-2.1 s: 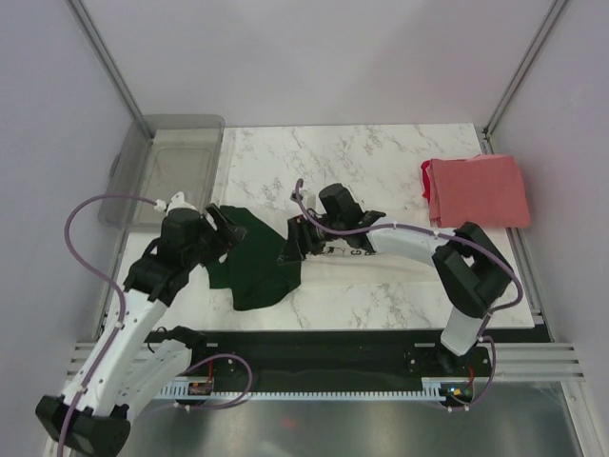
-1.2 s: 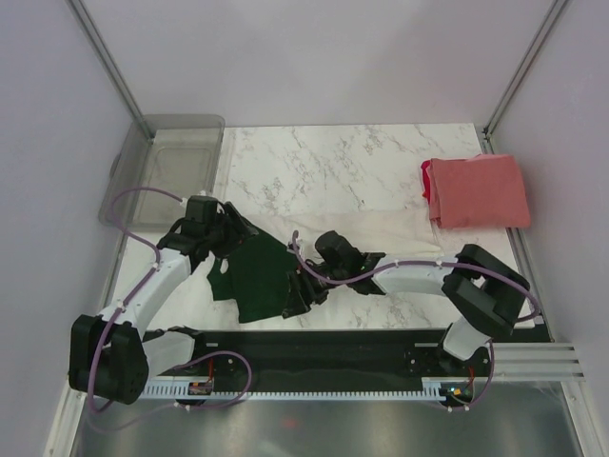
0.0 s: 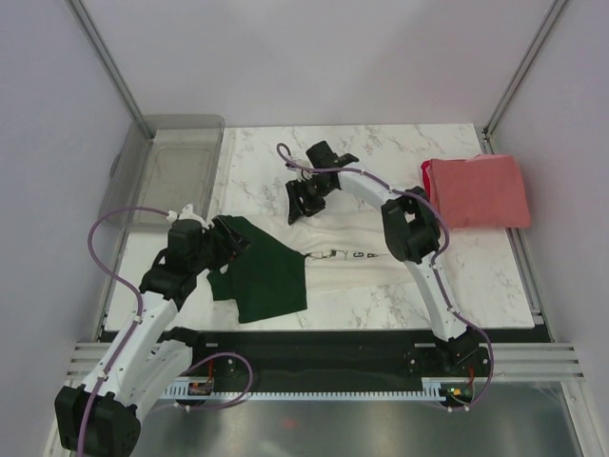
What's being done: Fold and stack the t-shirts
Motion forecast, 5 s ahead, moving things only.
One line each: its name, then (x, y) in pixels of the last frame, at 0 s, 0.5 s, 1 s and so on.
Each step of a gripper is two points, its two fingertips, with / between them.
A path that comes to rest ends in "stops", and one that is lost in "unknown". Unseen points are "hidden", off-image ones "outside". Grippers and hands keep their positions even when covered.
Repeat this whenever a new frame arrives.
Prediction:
green and cream t-shirt: (325, 259) (326, 246) (351, 195) (352, 190) (352, 190) (352, 190) (351, 191) (329, 213) (322, 220) stops
robot's left gripper: (232, 252)/(249, 240) (231, 252)/(249, 240) (232, 252)/(250, 241) (256, 246)/(275, 236) (257, 233)/(275, 224) (255, 241)/(273, 233) (254, 242)/(272, 234) (252, 247)/(270, 238) (270, 270)/(287, 264) (276, 294)/(285, 291) (293, 311)/(294, 311)
robot's right gripper: (290, 223)/(301, 220) (304, 208)/(304, 208) (355, 143)/(367, 154) (355, 161)/(377, 163) (375, 233)/(395, 231) (385, 257)/(402, 256) (391, 262)/(391, 262) (273, 280)/(295, 272) (343, 224)/(359, 225) (358, 239)/(373, 241) (361, 261)/(377, 262)

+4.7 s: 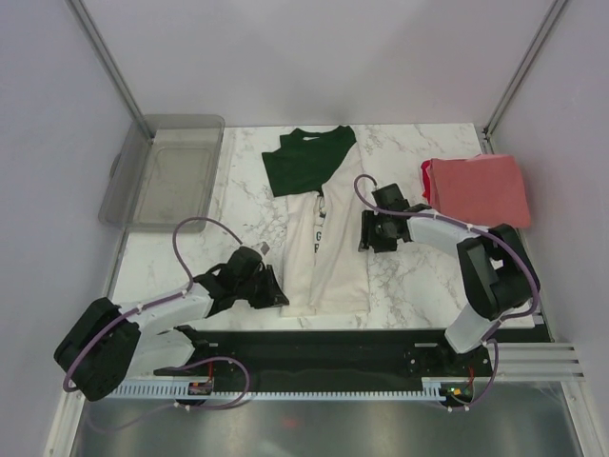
green and cream t-shirt: (322, 220) (324, 223) (329, 226) (332, 227) (332, 226) (326, 220) (323, 217) stops
robot's left gripper: (284, 302)/(287, 301) (285, 308)/(303, 305) (271, 260)/(290, 253) (279, 205)/(293, 197) (284, 189)/(295, 182) (285, 174)/(294, 167) (280, 177)/(295, 166) (270, 191)/(287, 181) (277, 203)/(294, 194) (284, 210)/(301, 202) (287, 211)/(303, 204)
robot's right gripper: (359, 249)/(374, 250) (369, 274)/(377, 275) (381, 277)/(389, 278) (364, 215)/(378, 217) (359, 178)/(372, 184) (353, 175)/(358, 178) (347, 172)/(361, 179) (345, 214)/(356, 216) (307, 281)/(315, 279) (309, 303)/(317, 300) (317, 310)/(323, 308)

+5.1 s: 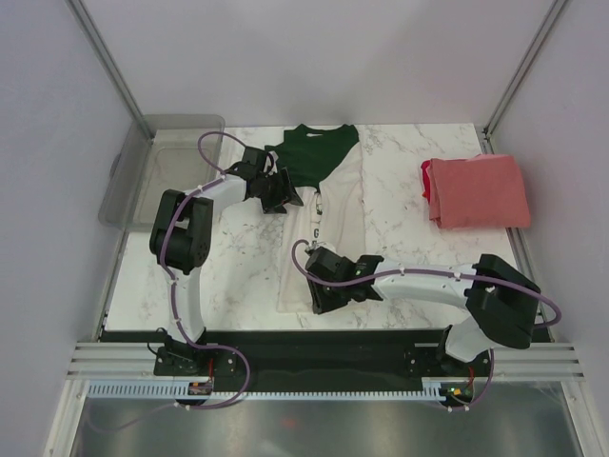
robot's left gripper: (287, 211)/(303, 204) (287, 211)/(303, 205) (287, 211)/(303, 205) (287, 210)/(303, 204) (287, 210)/(303, 204) (287, 210)/(303, 204) (287, 210)/(303, 204) (286, 210)/(302, 203) (286, 205)/(302, 199) (284, 207)/(302, 200) (270, 221)/(293, 215)
robot's right gripper: (314, 311)/(323, 308) (308, 297)/(318, 293) (328, 297)/(328, 297) (322, 313)/(333, 307) (306, 302)/(316, 298) (302, 303)/(309, 300) (304, 310)/(311, 307) (309, 308)/(309, 308) (320, 308)/(320, 308) (320, 320)/(329, 317) (329, 301)/(337, 299)

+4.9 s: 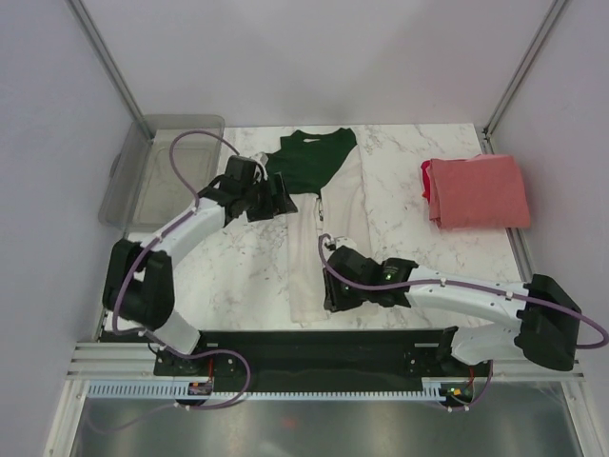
green and cream t-shirt: (324, 222) (324, 222) (324, 222) (324, 222) (324, 222) (324, 221) (324, 216) (323, 204) (323, 191) (323, 184) (322, 184)
robot's left gripper: (273, 215)/(295, 210) (276, 282)/(298, 280) (283, 301)/(299, 298) (290, 313)/(299, 312) (298, 317)/(302, 316) (300, 315)/(300, 315) (299, 305)/(299, 305) (300, 264)/(300, 264) (299, 217)/(299, 217) (296, 198)/(296, 198) (284, 203)/(302, 191)
robot's right gripper: (325, 306)/(334, 304) (366, 295)/(375, 294) (373, 303)/(382, 303) (371, 311)/(377, 311) (373, 311)/(373, 311) (373, 309)/(373, 309) (373, 299)/(373, 299) (369, 259)/(369, 259) (368, 207)/(368, 207) (362, 187)/(362, 187) (353, 186)/(374, 192)

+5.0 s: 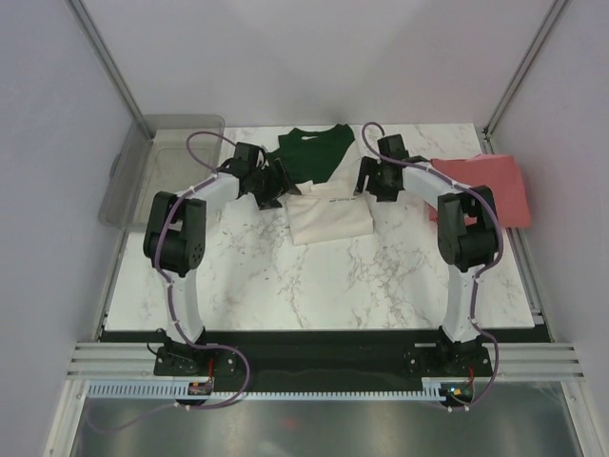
green and cream t-shirt: (322, 184) (321, 184) (321, 184) (322, 189) (322, 190) (322, 190) (321, 192) (320, 205) (320, 213) (320, 217) (321, 222)
robot's left gripper: (282, 205)/(300, 193) (277, 223)/(295, 215) (279, 241)/(295, 233) (285, 243)/(297, 238) (283, 247)/(296, 242) (284, 248)/(294, 245) (286, 248)/(293, 245) (289, 249)/(289, 249) (278, 265)/(278, 265) (275, 278)/(275, 278) (279, 253)/(279, 253)
robot's right gripper: (356, 193)/(377, 199) (362, 212)/(380, 217) (367, 227)/(370, 227) (362, 238)/(364, 239) (359, 240)/(371, 243) (360, 242)/(368, 244) (358, 244)/(364, 245) (360, 250)/(360, 250) (365, 261)/(365, 261) (371, 269)/(371, 269) (373, 242)/(373, 242)

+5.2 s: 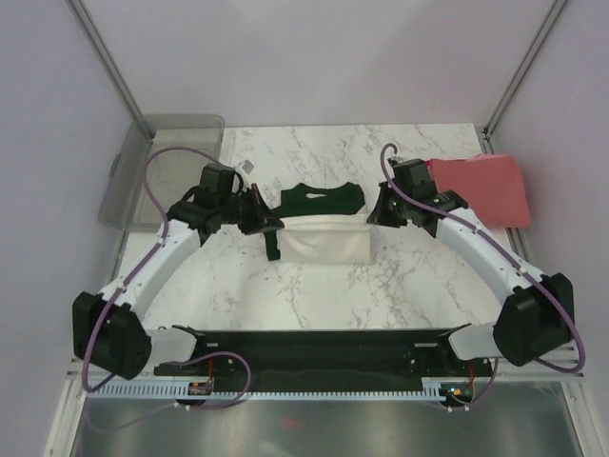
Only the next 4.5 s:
green and cream t-shirt: (321, 224) (320, 217) (320, 210) (320, 205) (320, 205) (319, 205) (318, 205) stops
robot's left gripper: (282, 225)/(282, 225) (284, 185)/(284, 185) (268, 184)/(286, 171) (267, 195)/(290, 185) (273, 191)/(292, 183) (282, 191)/(282, 191) (279, 192)/(279, 192) (278, 192)/(278, 192) stops
robot's right gripper: (370, 220)/(370, 220) (366, 184)/(366, 184) (353, 175)/(374, 180) (348, 183)/(368, 188) (345, 182)/(358, 185) (358, 188)/(381, 192) (406, 190)/(421, 192) (415, 195)/(428, 193) (429, 197)/(434, 196) (423, 196)/(423, 196)

